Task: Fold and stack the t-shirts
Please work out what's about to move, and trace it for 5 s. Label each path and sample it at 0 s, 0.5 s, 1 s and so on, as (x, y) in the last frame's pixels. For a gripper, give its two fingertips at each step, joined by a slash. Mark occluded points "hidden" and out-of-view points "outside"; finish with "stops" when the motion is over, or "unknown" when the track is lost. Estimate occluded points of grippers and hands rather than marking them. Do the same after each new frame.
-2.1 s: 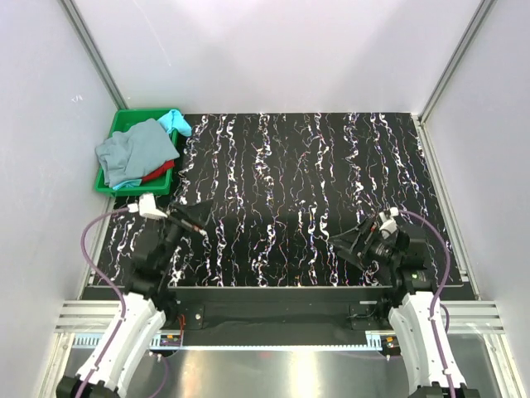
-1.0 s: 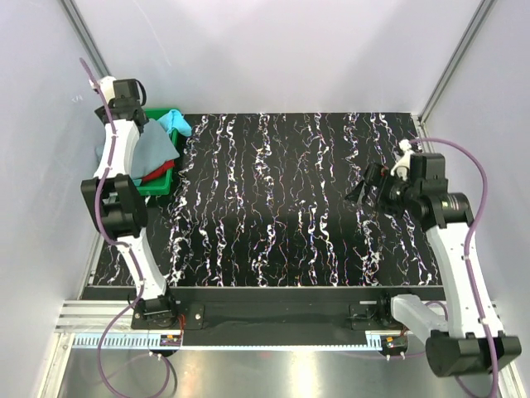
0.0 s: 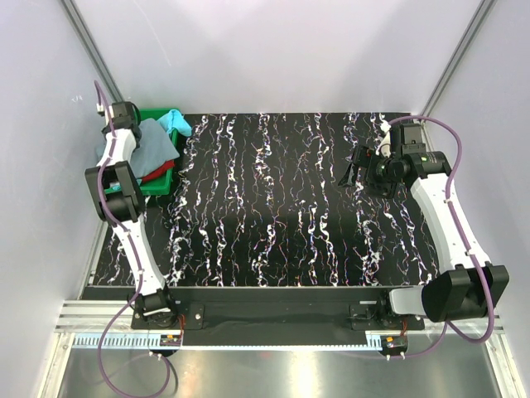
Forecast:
grey-blue t-shirt: (136, 153) (137, 150) (161, 111) (222, 169) (265, 230) (275, 244) (275, 244) (273, 215) (268, 155) (280, 174) (301, 265)
robot's left gripper: (116, 157)/(118, 156) (131, 127)/(131, 127) (144, 31)/(144, 31) (271, 204)/(275, 205) (250, 209)/(262, 209) (241, 220)/(252, 220) (233, 221)/(246, 221) (237, 219)/(237, 219) (226, 181)/(226, 181) (159, 176)/(159, 176) (167, 229)/(188, 221)
robot's right gripper: (340, 185)/(365, 193) (338, 187)/(362, 196) (331, 199)/(354, 208) (331, 224)/(350, 235) (313, 228)/(329, 241) (298, 206)/(309, 214) (296, 208)/(307, 216) (299, 209)/(302, 212) (301, 162)/(301, 162) (358, 112)/(358, 112) (350, 222)/(364, 230)

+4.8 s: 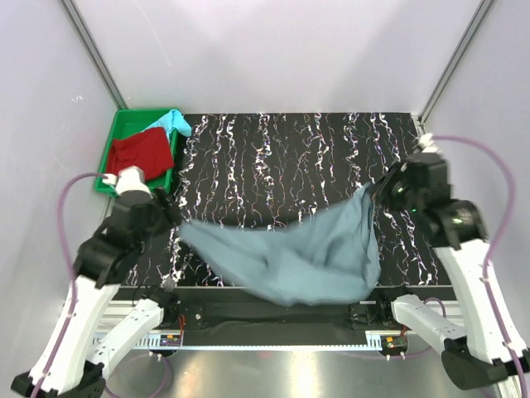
grey-blue t-shirt: (301, 255) (300, 279) (300, 282) (294, 268) (260, 145) (310, 187) (313, 211) (237, 151) (232, 168) (277, 199) (281, 206)
robot's left gripper: (158, 215)/(178, 208) (203, 227)/(221, 222) (274, 275)/(295, 279) (292, 258)/(292, 258) (210, 116)/(210, 116) (272, 204)/(272, 204) (317, 256)/(317, 256) (164, 144)/(164, 144) (170, 162)/(170, 162) (282, 232)/(282, 232) (300, 228)/(313, 231)
robot's right gripper: (367, 188)/(368, 189) (340, 222)/(360, 231) (338, 258)/(357, 273) (340, 227)/(340, 227) (326, 89)/(326, 89) (357, 129)/(357, 129) (362, 143)/(362, 143) (298, 56)/(298, 56) (310, 74)/(310, 74) (343, 141)/(343, 141) (347, 128)/(352, 134)

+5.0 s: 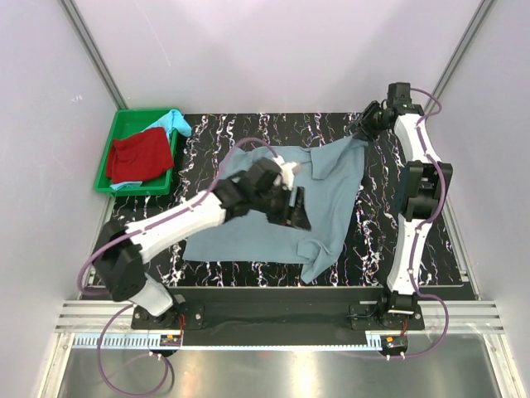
grey-blue t-shirt: (282, 206) (282, 206) (281, 206) (278, 204) (274, 202) stops
robot's left gripper: (296, 225)/(310, 227) (220, 222)/(235, 217) (219, 226)/(233, 219) (215, 224)/(229, 218) (212, 220)/(225, 214) (215, 223)/(228, 219) (213, 223)/(225, 219) (211, 223)/(223, 218) (210, 226)/(222, 221) (210, 226)/(222, 221) (204, 236)/(215, 230)
robot's right gripper: (347, 129)/(353, 136) (337, 201)/(352, 209) (328, 247)/(342, 257) (344, 246)/(344, 246) (294, 203)/(311, 207) (315, 220)/(335, 229) (313, 215)/(322, 219) (297, 165)/(300, 172) (305, 162)/(315, 175) (315, 183)/(326, 188) (317, 188)/(322, 190)

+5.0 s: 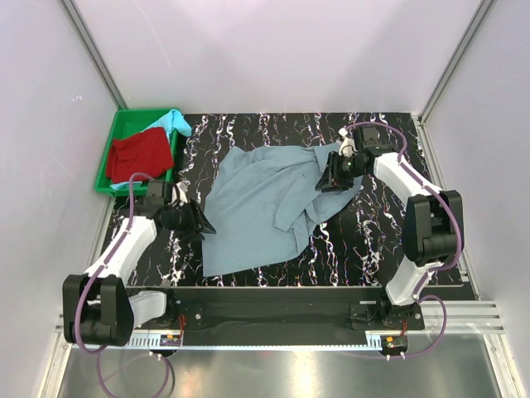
grey-blue t-shirt: (272, 201) (272, 201) (272, 201) (272, 201) (272, 201) (272, 201) (282, 191) (293, 159) (283, 161) (294, 211) (292, 208)
robot's left gripper: (204, 237)/(215, 231) (206, 249)/(215, 241) (198, 274)/(206, 264) (200, 279)/(207, 265) (202, 280)/(207, 269) (206, 273)/(206, 273) (201, 218)/(201, 218) (165, 130)/(165, 130) (128, 97)/(128, 97) (68, 110)/(68, 110) (181, 81)/(181, 81)
robot's right gripper: (316, 189)/(322, 190) (315, 193)/(315, 193) (326, 203)/(326, 203) (328, 209)/(328, 209) (329, 213)/(329, 213) (329, 214)/(329, 214) (349, 187)/(349, 187) (404, 95)/(404, 95) (496, 84)/(496, 84) outside (440, 63)/(440, 63)

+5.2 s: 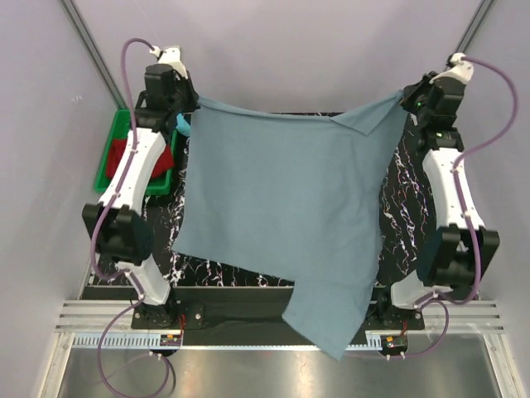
grey-blue t-shirt: (291, 207) (296, 191) (295, 193) (292, 197) (292, 197) (292, 197) (293, 191) (294, 190) (294, 193) (293, 197) (293, 197)
robot's left gripper: (195, 95)/(195, 95) (205, 123)/(205, 123) (204, 121)/(204, 121) (201, 143)/(201, 143) (202, 152)/(202, 152) (203, 156)/(203, 156) (208, 109)/(208, 109) (212, 112)/(212, 112) (210, 132)/(210, 132) (206, 146)/(206, 146) (204, 148)/(204, 148)
robot's right gripper: (410, 88)/(410, 88) (384, 110)/(384, 110) (383, 128)/(383, 128) (377, 167)/(377, 167) (377, 176)/(377, 176) (373, 180)/(373, 180) (380, 127)/(380, 127) (378, 115)/(378, 115) (377, 139)/(377, 139) (374, 161)/(374, 161) (373, 166)/(373, 166)

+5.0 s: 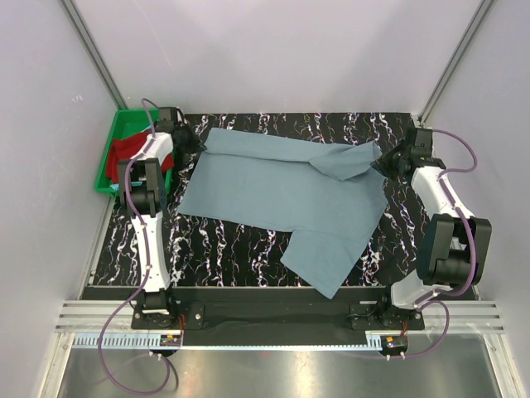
robot's left gripper: (204, 148)/(204, 148) (204, 149)/(204, 149) (204, 148)/(204, 148) (204, 148)/(204, 148) (204, 148)/(204, 148) (203, 148)/(203, 148) (203, 148)/(203, 148) (197, 158)/(203, 153) (205, 169)/(213, 165) (221, 206)/(230, 203) (228, 221)/(237, 218)
robot's right gripper: (374, 165)/(374, 165) (371, 176)/(371, 176) (369, 184)/(369, 184) (362, 195)/(362, 195) (352, 202)/(352, 202) (349, 213)/(349, 213) (344, 214)/(344, 214) (356, 210)/(361, 226) (364, 190)/(378, 203) (373, 207)/(377, 211) (384, 203)/(391, 210)

